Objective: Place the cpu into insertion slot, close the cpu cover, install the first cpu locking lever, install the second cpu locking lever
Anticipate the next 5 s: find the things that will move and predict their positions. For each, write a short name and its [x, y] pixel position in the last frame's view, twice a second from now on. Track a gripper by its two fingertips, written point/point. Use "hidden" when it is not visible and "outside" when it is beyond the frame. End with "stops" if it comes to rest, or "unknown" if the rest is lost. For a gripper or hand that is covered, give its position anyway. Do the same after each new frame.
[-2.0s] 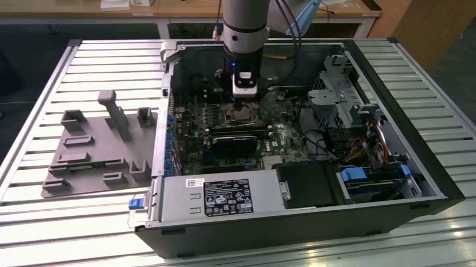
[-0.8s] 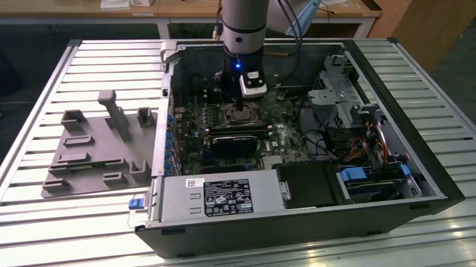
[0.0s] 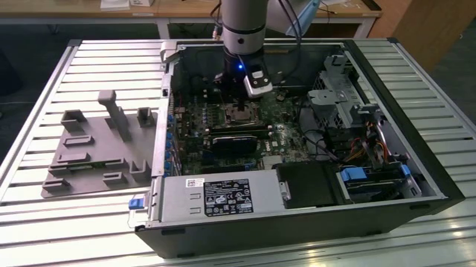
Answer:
gripper: [242, 111]/[242, 111] [242, 111]/[242, 111] [243, 111]/[243, 111] [243, 112]/[243, 112] [242, 113]/[242, 113] [240, 113]/[240, 113] [238, 114]/[238, 114] [236, 115]/[236, 115] stops

